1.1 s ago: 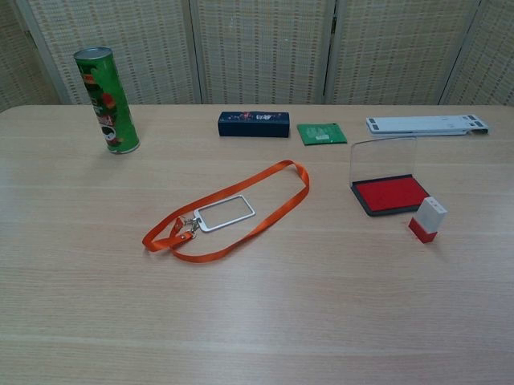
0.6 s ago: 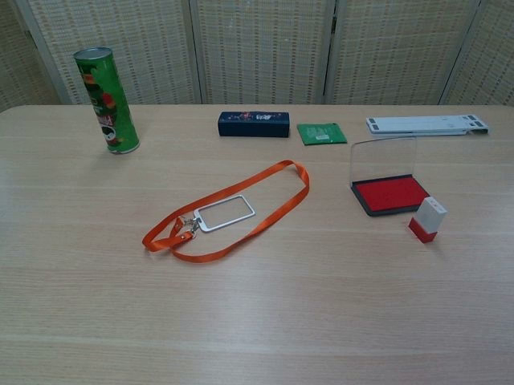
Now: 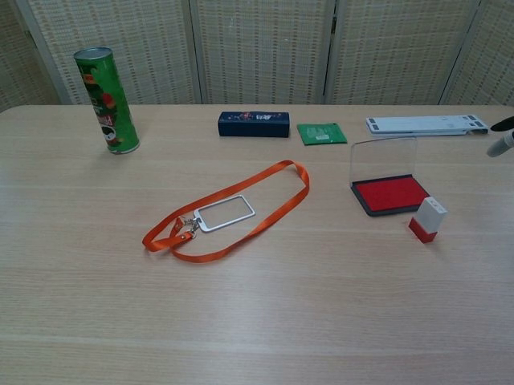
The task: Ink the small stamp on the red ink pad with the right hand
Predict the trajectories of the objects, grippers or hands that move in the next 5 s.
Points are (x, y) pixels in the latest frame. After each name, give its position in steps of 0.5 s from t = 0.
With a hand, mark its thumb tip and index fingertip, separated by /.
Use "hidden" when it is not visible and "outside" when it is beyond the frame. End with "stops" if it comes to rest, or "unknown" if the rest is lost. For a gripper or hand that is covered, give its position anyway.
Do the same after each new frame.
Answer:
small white and red stamp: (427, 220) (427, 220) (427, 220) (427, 220) (427, 220) (425, 208) (424, 179) (416, 170) (408, 176) (404, 183) (405, 182)
right robot hand: (512, 207)/(489, 154) (506, 211)/(452, 160) (464, 216)/(424, 175) (445, 220)/(414, 188) (440, 223)/(416, 200) (435, 212)/(419, 193) (434, 184)/(417, 165) (424, 174)/(410, 157) (414, 178)/(402, 162) (409, 186)/(398, 171) (410, 188)/(398, 173)

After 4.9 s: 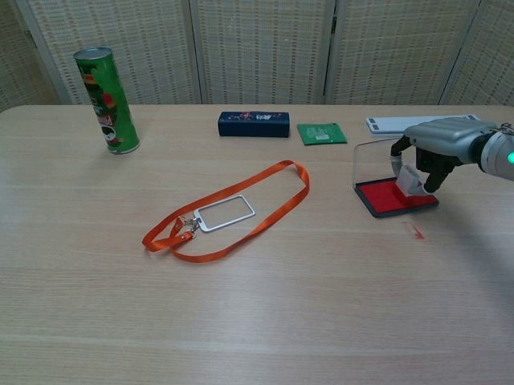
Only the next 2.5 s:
small white and red stamp: (406, 184) (401, 175) (416, 220) (413, 230) stops
right robot hand: (410, 190)/(399, 175) (407, 180)/(394, 164) (423, 225)/(407, 207) (422, 235)/(403, 214) (435, 234)/(396, 190) (447, 230)/(384, 156)

